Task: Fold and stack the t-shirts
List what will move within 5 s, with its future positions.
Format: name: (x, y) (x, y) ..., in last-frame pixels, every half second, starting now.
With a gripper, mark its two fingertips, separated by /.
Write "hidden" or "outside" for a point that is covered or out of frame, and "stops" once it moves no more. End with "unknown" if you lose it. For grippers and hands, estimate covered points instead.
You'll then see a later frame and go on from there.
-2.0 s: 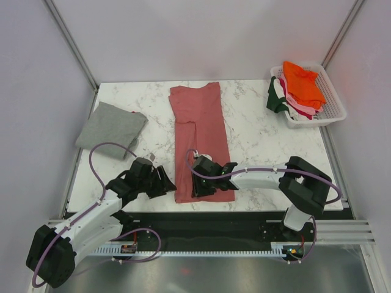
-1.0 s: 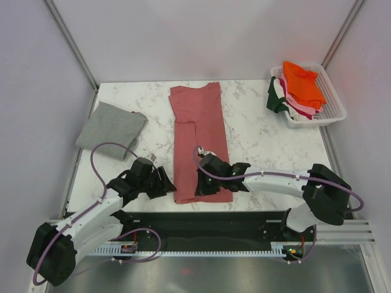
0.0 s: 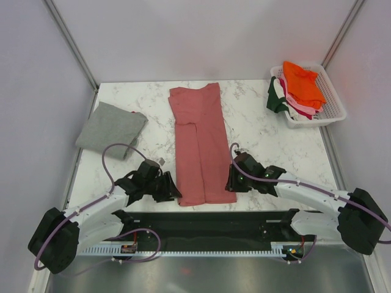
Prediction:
salmon-red t-shirt: (201, 143) (201, 143) (201, 143) (201, 143) (201, 142) (200, 136) (200, 127) (199, 120) stops
robot's left gripper: (174, 198)/(181, 195) (176, 201)/(183, 199) (179, 200)/(182, 199) (181, 200)/(181, 200) (182, 197)/(182, 197) (178, 155)/(178, 155) (180, 118)/(180, 118) (175, 115)/(185, 105) (166, 137)/(180, 128) (174, 155)/(184, 149) (175, 158)/(184, 153)
robot's right gripper: (225, 189)/(231, 189) (235, 191)/(245, 191) (237, 193)/(245, 194) (234, 198)/(234, 198) (234, 193)/(234, 193) (231, 149)/(231, 149) (224, 117)/(224, 117) (217, 105)/(227, 111) (229, 132)/(237, 136) (225, 146)/(232, 148) (225, 148)/(233, 151)

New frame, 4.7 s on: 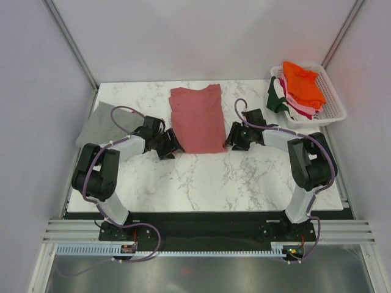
salmon-red t-shirt: (198, 120) (198, 120) (198, 120) (197, 124) (197, 132) (200, 147) (201, 144) (201, 137) stops
robot's left gripper: (175, 157)/(184, 151) (175, 157)/(183, 152) (172, 155)/(179, 150) (177, 153)/(177, 153) (176, 165)/(176, 165) (177, 180)/(177, 180) (178, 160)/(178, 160) (173, 130)/(173, 130) (170, 121)/(181, 109) (160, 128)/(176, 122) (142, 132)/(160, 135)
robot's right gripper: (224, 146)/(232, 149) (222, 147)/(228, 150) (224, 152)/(224, 152) (224, 152)/(224, 152) (226, 161)/(226, 161) (231, 173)/(231, 173) (230, 147)/(230, 147) (225, 120)/(225, 120) (216, 104)/(229, 109) (224, 124)/(237, 128) (226, 127)/(238, 130)

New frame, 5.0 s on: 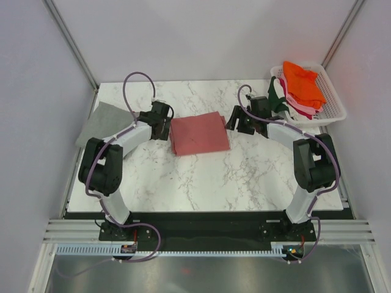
folded grey t-shirt: (112, 129) (112, 129) (112, 129) (116, 130) (126, 130) stops
robot's left gripper: (142, 133)/(159, 136) (132, 133)/(143, 137) (133, 139)/(133, 139) (143, 134)/(143, 134) (153, 128)/(162, 128) (148, 120)/(167, 118) (160, 132)/(177, 128) (168, 136)/(184, 131) (169, 135)/(184, 128) (172, 131)/(184, 124) (175, 128)/(183, 124)
robot's right gripper: (226, 127)/(238, 130) (225, 128)/(236, 130) (225, 129)/(236, 132) (225, 129)/(236, 132) (225, 129)/(237, 132) (224, 127)/(238, 131) (229, 122)/(243, 129) (223, 124)/(235, 130) (215, 119)/(226, 124) (217, 119)/(223, 122) (217, 119)/(222, 121)

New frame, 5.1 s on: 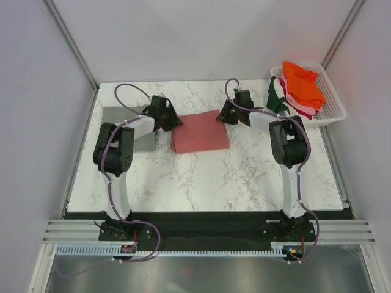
salmon-red t-shirt: (200, 132) (199, 135) (185, 135) (149, 130) (128, 130) (129, 130) (131, 129) (131, 129) (131, 128) (127, 129) (113, 133)
folded grey t-shirt: (128, 129) (128, 129) (128, 129) (128, 129) (128, 129) (131, 128) (133, 127) (133, 127) (132, 127) (129, 127) (118, 132)
robot's left gripper: (176, 128)/(182, 124) (180, 128)/(180, 128) (170, 123)/(170, 123) (125, 122)/(125, 122) (103, 117)/(103, 117) (109, 121)/(110, 119) (99, 119)/(113, 105) (142, 114)/(159, 106) (175, 120)/(189, 115) (164, 125)/(179, 119) (151, 138)/(166, 131)
robot's right gripper: (217, 119)/(221, 121) (217, 123)/(217, 123) (209, 119)/(209, 119) (163, 115)/(163, 115) (144, 119)/(144, 119) (149, 108)/(150, 108) (152, 105)/(164, 106) (206, 111)/(219, 112) (220, 135)/(234, 135) (223, 141)/(238, 140) (234, 140)/(250, 141)

